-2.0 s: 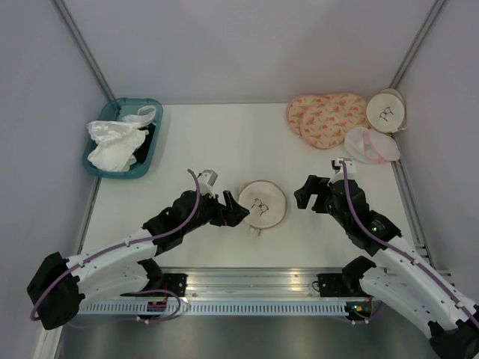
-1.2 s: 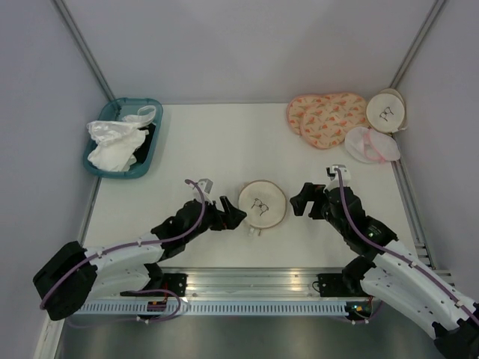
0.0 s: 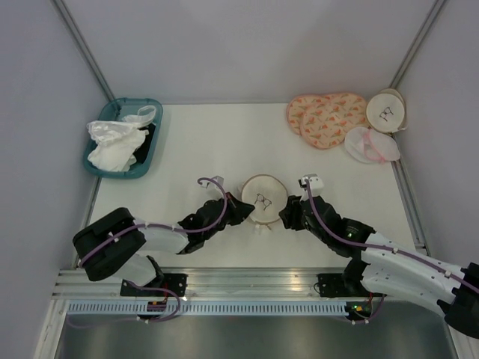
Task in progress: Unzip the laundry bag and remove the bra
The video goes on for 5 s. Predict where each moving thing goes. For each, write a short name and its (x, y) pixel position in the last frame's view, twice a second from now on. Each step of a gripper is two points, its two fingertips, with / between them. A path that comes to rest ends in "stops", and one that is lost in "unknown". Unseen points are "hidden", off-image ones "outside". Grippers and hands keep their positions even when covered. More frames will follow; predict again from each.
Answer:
round cream mesh laundry bag: (263, 200) (260, 195) (260, 195) (256, 194) (266, 185) (274, 194) (269, 197) (263, 198) (259, 190) (282, 191) (268, 197)
robot's left gripper: (253, 206)/(253, 206) (251, 200)/(251, 200) (251, 200)/(251, 200) (242, 201)/(242, 201) (245, 179)/(245, 179) (242, 188)/(258, 188) (250, 209)/(260, 206) (254, 206)/(254, 206) (250, 200)/(250, 200) (234, 173)/(252, 171) (240, 203)/(256, 198)
robot's right gripper: (279, 213)/(291, 211) (265, 228)/(281, 222) (266, 220)/(266, 220) (285, 214)/(285, 214) (279, 214)/(279, 214) (267, 220)/(267, 220) (256, 217)/(256, 217) (262, 228)/(262, 228) (285, 215)/(285, 215) (282, 212)/(282, 212) (256, 221)/(256, 221)

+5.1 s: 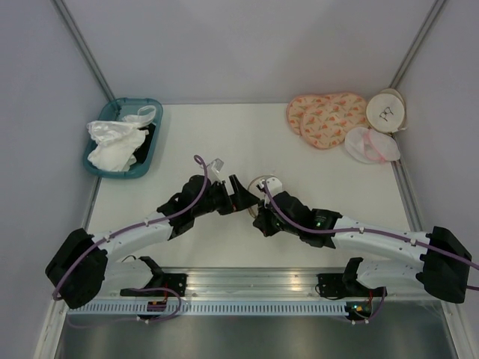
round cream mesh laundry bag: (266, 197) (265, 197) (261, 195) (270, 188) (268, 198) (265, 199) stops
robot's left gripper: (243, 204)/(259, 200) (255, 204)/(255, 204) (245, 196)/(245, 196) (245, 170)/(262, 169) (245, 205)/(262, 202) (259, 205)/(259, 205) (252, 201)/(252, 201) (236, 201)/(253, 199) (225, 202)/(245, 202) (247, 194)/(247, 194) (245, 192)/(245, 192)
robot's right gripper: (255, 222)/(255, 222) (253, 223)/(253, 223) (281, 221)/(281, 221) (281, 212)/(281, 212) (254, 221)/(254, 221) (251, 225)/(251, 225) (279, 224)/(279, 224) (294, 214)/(294, 214) (292, 217)/(292, 217) (289, 219)/(289, 219) (266, 208)/(291, 203)

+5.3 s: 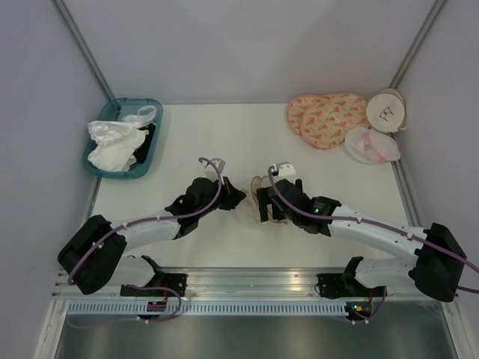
round cream mesh laundry bag: (262, 201) (265, 206) (272, 218) (276, 226) (276, 223) (275, 220) (274, 218) (273, 218) (271, 220) stops
robot's left gripper: (245, 194)/(245, 194) (239, 197)/(239, 197) (233, 209)/(233, 209) (236, 208)/(236, 208) (237, 206)/(237, 206) (237, 204)/(237, 204) (236, 206)/(236, 206) (226, 204)/(241, 206) (222, 205)/(239, 205) (231, 203)/(231, 203) (223, 192)/(239, 189)
robot's right gripper: (261, 208)/(286, 202) (284, 194)/(310, 194) (281, 192)/(307, 192) (254, 212)/(267, 209) (244, 222)/(258, 218) (254, 212)/(270, 208) (251, 215)/(258, 213) (257, 212)/(257, 212) (256, 209)/(256, 209) (258, 205)/(258, 205) (261, 210)/(261, 210)

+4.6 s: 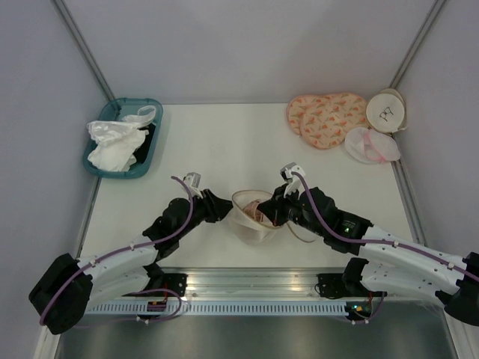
round cream mesh laundry bag: (268, 218) (269, 221) (269, 222) (264, 223) (264, 216) (272, 219) (278, 228) (282, 230) stops
pink satin bra: (254, 214) (256, 219) (256, 218) (253, 212) (254, 194) (273, 167) (307, 178) (277, 196) (265, 193) (255, 197) (254, 194)
robot's left gripper: (228, 202)/(234, 202) (227, 192)/(244, 188) (242, 209)/(242, 209) (245, 213)/(245, 213) (247, 212)/(247, 212) (250, 212)/(250, 212) (242, 219)/(252, 218) (237, 205)/(254, 206) (238, 197)/(254, 205) (242, 191)/(250, 198) (243, 189)/(243, 189)
robot's right gripper: (258, 205)/(258, 205) (261, 211)/(261, 211) (263, 210)/(263, 210) (248, 200)/(248, 200) (255, 172)/(255, 172) (299, 159)/(299, 159) (302, 159)/(302, 159) (275, 171)/(275, 171) (254, 169)/(254, 169) (249, 178)/(249, 178) (262, 180)/(264, 179)

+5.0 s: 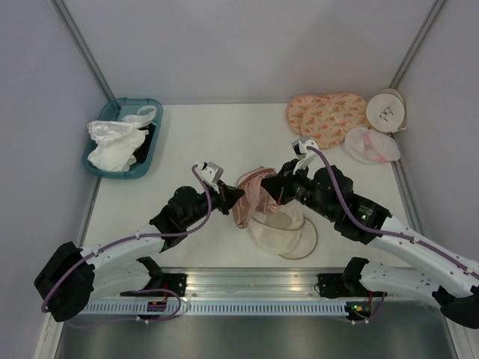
pink satin bra: (254, 195) (246, 183) (163, 114) (129, 96) (131, 106) (132, 126) (118, 128) (124, 136) (124, 135) (119, 129) (119, 130)
robot's left gripper: (244, 190)/(244, 190) (228, 165)/(228, 165) (153, 89)/(153, 89) (92, 43)/(92, 43) (118, 89)/(118, 89) (108, 117)/(108, 117) (73, 101)/(73, 101) (110, 124)/(110, 124) (118, 128)/(134, 113) (168, 149)/(186, 141) (194, 190)/(208, 190)
robot's right gripper: (260, 180)/(261, 179) (275, 191)/(301, 184) (275, 195)/(301, 188) (264, 199)/(289, 190) (261, 195)/(286, 186) (264, 195)/(288, 187) (260, 195)/(284, 186) (260, 195)/(283, 186) (266, 195)/(290, 187) (299, 201)/(325, 208) (311, 231)/(331, 243)

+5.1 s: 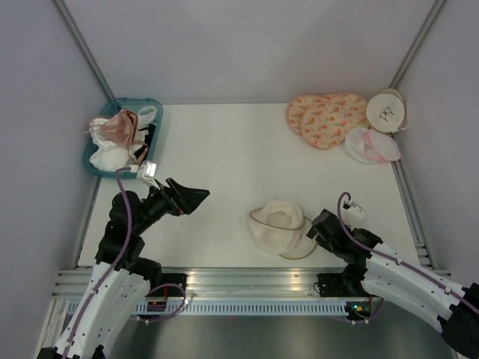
round cream mesh laundry bag: (282, 230) (280, 227) (267, 204) hidden (262, 200) (256, 217) (259, 247) (258, 246) (259, 246) (260, 246) (255, 245)
robot's left gripper: (194, 191)/(208, 190) (197, 199)/(211, 197) (202, 205)/(215, 203) (203, 209)/(215, 206) (204, 212)/(216, 209) (204, 212)/(216, 209) (204, 211)/(216, 208) (204, 211)/(217, 208) (205, 213)/(217, 210) stops
robot's right gripper: (311, 231)/(330, 243) (315, 235)/(315, 235) (299, 194)/(299, 194) (292, 194)/(292, 194) (283, 197)/(283, 197) (268, 228)/(268, 228) (269, 283)/(269, 283) (259, 280)/(270, 256) (286, 233)/(314, 238) (306, 250)/(321, 257) (295, 258)/(304, 262)

